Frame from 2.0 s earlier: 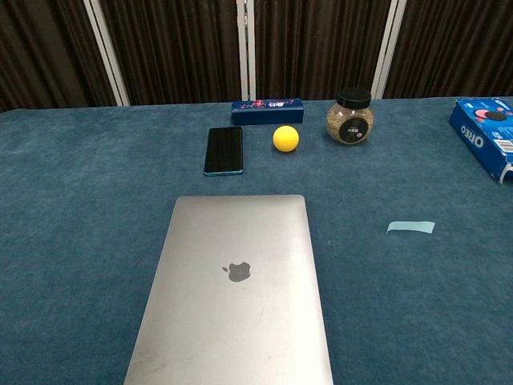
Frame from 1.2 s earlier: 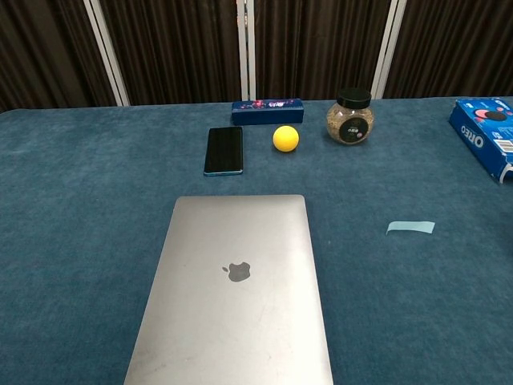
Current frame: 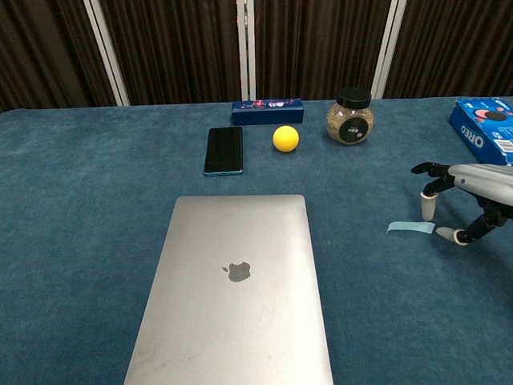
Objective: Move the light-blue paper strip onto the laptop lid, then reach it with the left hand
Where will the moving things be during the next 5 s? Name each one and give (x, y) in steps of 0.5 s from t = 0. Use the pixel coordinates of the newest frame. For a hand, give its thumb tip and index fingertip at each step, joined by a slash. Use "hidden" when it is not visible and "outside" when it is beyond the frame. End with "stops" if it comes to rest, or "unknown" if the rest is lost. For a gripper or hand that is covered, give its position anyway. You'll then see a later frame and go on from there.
light-blue paper strip: (411, 227) (411, 226) (410, 231) (367, 218) (295, 218) (243, 255) (218, 265) stops
right robot hand: (437, 230)/(427, 220) (431, 233)/(423, 221) (422, 226)/(422, 223) (377, 209)/(376, 208) (301, 203)/(299, 203) (248, 237)/(246, 237) (249, 244)/(176, 208) (311, 191)/(227, 129) (438, 149)/(372, 63) outside outside
left robot hand: outside outside outside outside outside outside outside outside outside (29, 165)/(83, 132) (155, 192)/(191, 200)

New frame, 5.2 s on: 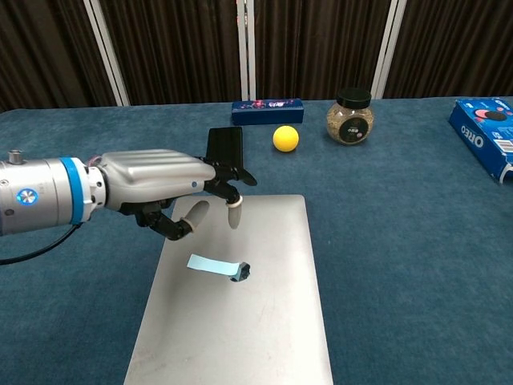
light-blue paper strip: (214, 265) (214, 265) (215, 265) (216, 264) (217, 263) (218, 264) (220, 263) (222, 263) stops
left robot hand: (206, 203)/(234, 227) (214, 231)/(238, 255) (213, 243)/(236, 265) (216, 248)/(238, 270) (215, 252)/(239, 274) (215, 251)/(240, 274) (217, 245)/(241, 269) (220, 250)/(241, 273) (219, 250)/(242, 273) (218, 255)/(240, 278) (221, 252)/(244, 274)

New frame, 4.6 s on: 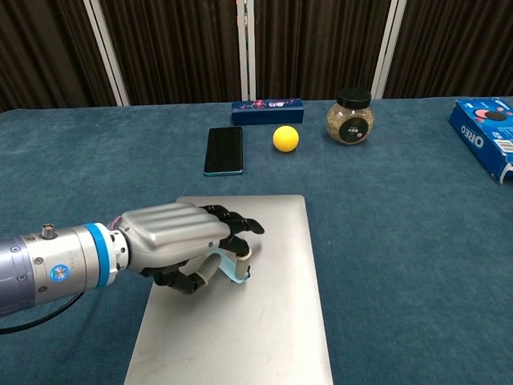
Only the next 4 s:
left robot hand: (218, 256)/(240, 278) (222, 251)/(244, 274) (224, 251)/(246, 274) (226, 252)/(248, 275) (228, 254)/(248, 278) (227, 254)/(248, 277) (225, 221)/(250, 242) (179, 188)/(216, 146) outside

